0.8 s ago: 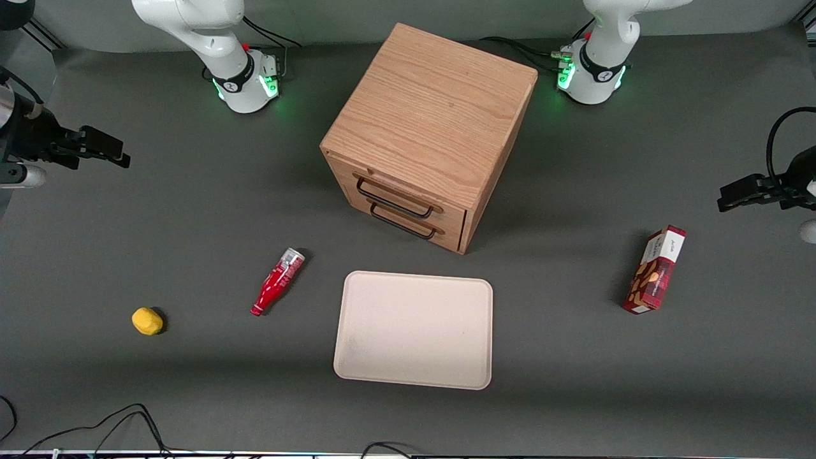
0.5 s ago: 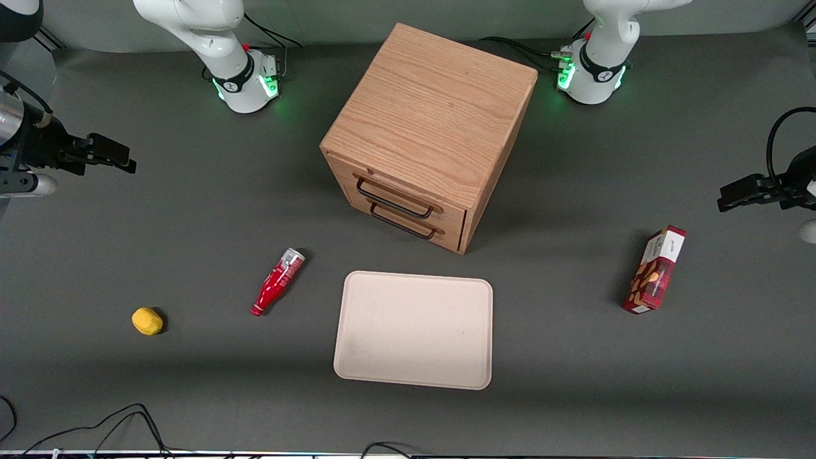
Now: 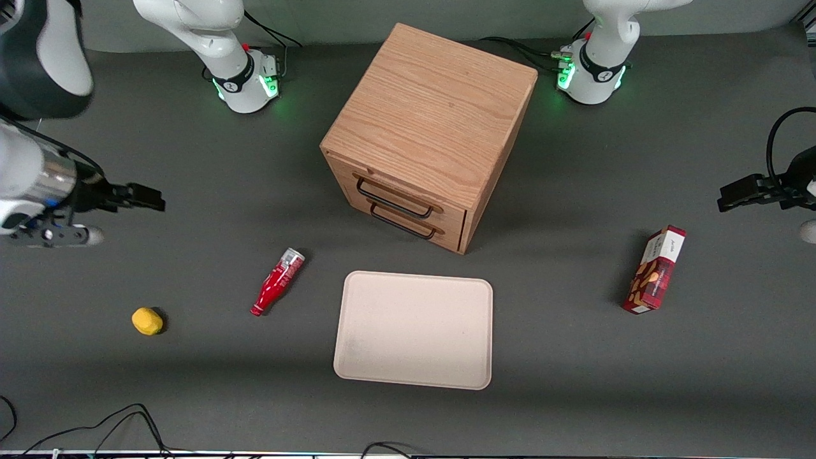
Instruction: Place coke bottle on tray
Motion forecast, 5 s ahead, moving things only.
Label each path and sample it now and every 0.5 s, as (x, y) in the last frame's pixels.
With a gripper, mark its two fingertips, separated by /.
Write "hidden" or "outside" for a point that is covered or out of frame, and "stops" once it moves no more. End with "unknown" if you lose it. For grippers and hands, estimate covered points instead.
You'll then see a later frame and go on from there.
red coke bottle: (278, 280) (278, 280) (278, 280) (278, 280) (278, 280) (278, 281) (272, 279) (255, 272) (238, 265) (234, 254) (258, 263)
gripper: (118, 207)/(162, 206) (190, 243)/(226, 248) (237, 259)/(269, 268) (256, 268)/(285, 280) (267, 271)/(294, 287) (272, 275)/(293, 288) (275, 278)/(290, 287) (268, 283)/(283, 293) (242, 264)/(259, 275) (208, 239)/(230, 250) (265, 255)/(288, 264)

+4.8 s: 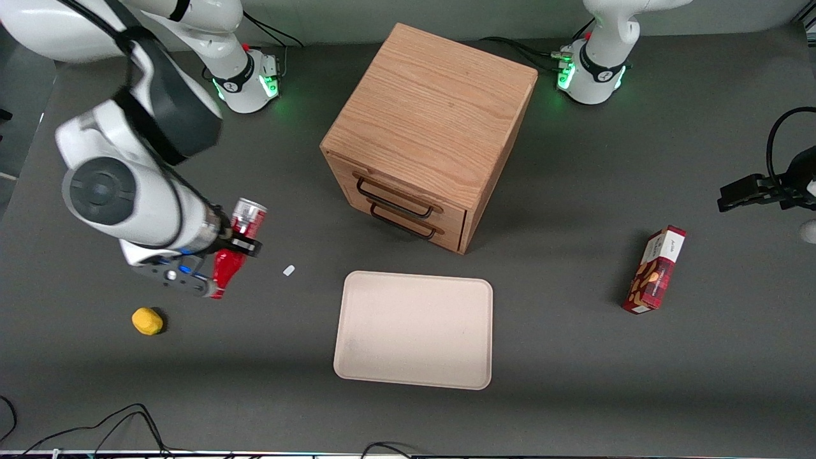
red coke bottle: (236, 246) (288, 286) (339, 324) (348, 327) stops
gripper: (229, 240)/(253, 249) (314, 284)/(337, 289) (329, 315)/(350, 319) (342, 323)/(362, 325) (347, 324)/(366, 325) (345, 324)/(366, 326) (338, 325)/(372, 327) (338, 325)/(372, 328) (319, 322)/(355, 325) (235, 295)/(276, 300) (157, 246)/(201, 250)

